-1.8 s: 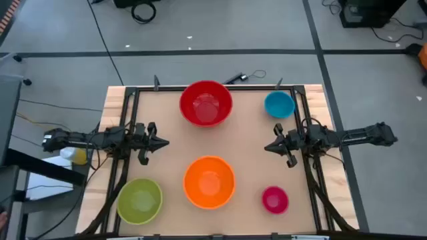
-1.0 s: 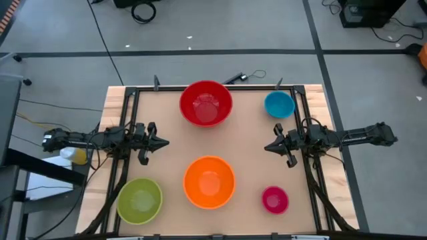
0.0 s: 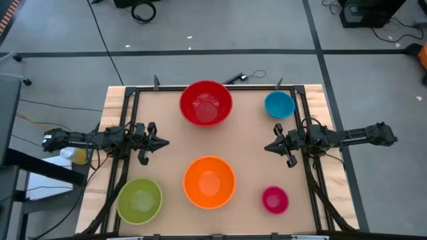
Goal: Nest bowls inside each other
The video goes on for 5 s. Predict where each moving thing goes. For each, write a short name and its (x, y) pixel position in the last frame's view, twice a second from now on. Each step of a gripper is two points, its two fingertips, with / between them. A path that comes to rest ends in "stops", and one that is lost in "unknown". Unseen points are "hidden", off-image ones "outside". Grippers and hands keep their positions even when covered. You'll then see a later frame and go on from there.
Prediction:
robot's left gripper: (169, 143)/(169, 144) (167, 134)/(167, 134) (166, 124)/(166, 124) (164, 117)/(164, 117) (173, 115)/(173, 115) (178, 108)/(181, 112) (174, 111)/(179, 115) (174, 110)/(178, 115) (172, 106)/(177, 111) (174, 113)/(178, 118) (174, 113)/(178, 119)
robot's right gripper: (265, 150)/(264, 149) (265, 150)/(264, 149) (265, 148)/(264, 148) (269, 112)/(269, 112) (259, 121)/(259, 121) (241, 113)/(243, 112) (258, 113)/(264, 111) (228, 131)/(231, 128) (217, 157)/(220, 153) (216, 162)/(219, 156) (218, 163)/(220, 157)

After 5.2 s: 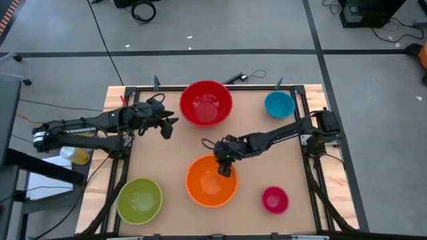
orange bowl: (211, 181) (203, 168) (199, 131) (202, 115) (207, 109) stops
green bowl: (139, 201) (139, 201) (139, 201) (139, 201) (139, 201) (139, 201) (139, 201) (139, 201) (139, 201) (139, 201) (148, 196)
robot's left gripper: (174, 113)/(178, 119) (175, 114)/(178, 118) (177, 108)/(180, 112) (174, 108)/(178, 111) (173, 114)/(177, 116) (175, 114)/(179, 117) (167, 132)/(170, 135) (161, 149)/(162, 153) (146, 155)/(148, 160) (139, 178)/(141, 182) (142, 180)/(142, 185)
robot's right gripper: (217, 162)/(218, 157) (207, 149)/(207, 149) (203, 110)/(203, 110) (215, 88)/(216, 88) (220, 90)/(221, 89) (217, 95)/(220, 93) (216, 86)/(223, 84) (209, 91)/(215, 88) (204, 113)/(211, 111) (213, 113)/(219, 109) (217, 117)/(223, 113)

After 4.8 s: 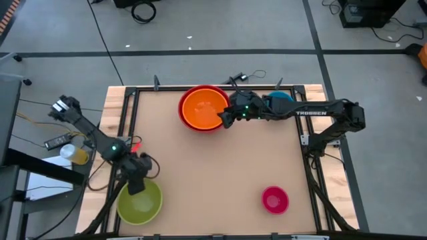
green bowl: (139, 201) (164, 187) (185, 162) (199, 146) (207, 112) (207, 104) (206, 111) stops
blue bowl: (280, 105) (280, 105) (280, 105) (280, 105) (280, 105) (280, 105) (280, 105) (280, 105) (280, 105) (280, 105) (262, 101)
robot's left gripper: (140, 178)/(141, 184) (156, 178)/(156, 179) (175, 140)/(176, 140) (189, 130)/(189, 131) (180, 113)/(186, 119) (171, 100)/(178, 107) (170, 101)/(177, 108) (170, 100)/(176, 107) (183, 105)/(188, 113) (188, 108)/(194, 116) (189, 110)/(194, 118)
robot's right gripper: (218, 115)/(224, 111) (211, 124)/(216, 120) (205, 142)/(208, 133) (211, 135)/(215, 129) (220, 102)/(221, 101) (220, 96)/(221, 96) (218, 103)/(221, 103) (222, 93)/(227, 93) (260, 116)/(265, 113) (268, 113)/(276, 108) (268, 119)/(271, 118)

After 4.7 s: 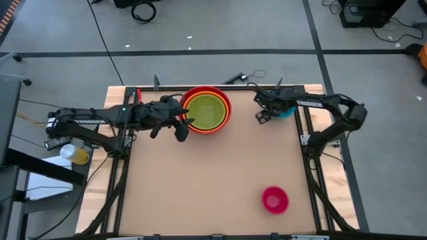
blue bowl: (280, 105) (250, 98) (220, 91) (212, 103) (205, 114) stops
small pink bowl: (275, 200) (275, 200) (275, 200) (275, 200) (275, 200) (275, 200) (275, 200) (271, 196) (266, 192) (241, 157) (215, 121)
robot's left gripper: (189, 110)/(194, 118) (188, 109)/(193, 117) (182, 99)/(188, 106) (180, 104)/(186, 111) (178, 108)/(185, 114) (186, 118)/(192, 123) (194, 125)/(200, 130) (196, 127)/(201, 132) (197, 131)/(201, 136) (198, 129)/(202, 132) (195, 119)/(198, 123)
robot's right gripper: (267, 116)/(275, 112) (263, 115)/(264, 115) (213, 107)/(213, 106) (198, 131)/(198, 130) (199, 128)/(203, 122) (238, 136)/(244, 128) (271, 180)/(275, 170) (277, 196)/(279, 186) (271, 185)/(271, 185) (235, 150)/(236, 149) (220, 114)/(221, 113)

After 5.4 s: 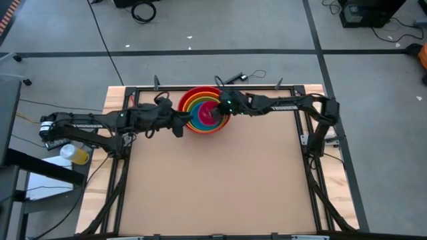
robot's left gripper: (189, 113)/(192, 116) (185, 117)/(189, 121) (184, 110)/(189, 113) (186, 112)/(190, 115) (184, 110)/(188, 114) (171, 117)/(172, 119) (168, 136)/(168, 136) (159, 138)/(159, 138) (160, 136)/(160, 136) (160, 139)/(160, 139) (165, 143)/(165, 143)
robot's right gripper: (215, 108)/(216, 107) (212, 110)/(216, 108) (212, 105)/(216, 104) (210, 112)/(212, 111) (213, 105)/(215, 104) (229, 124)/(228, 123) (252, 131)/(252, 131) (269, 132)/(269, 132) (270, 135)/(270, 135) (272, 139)/(272, 139) (270, 140)/(270, 140)

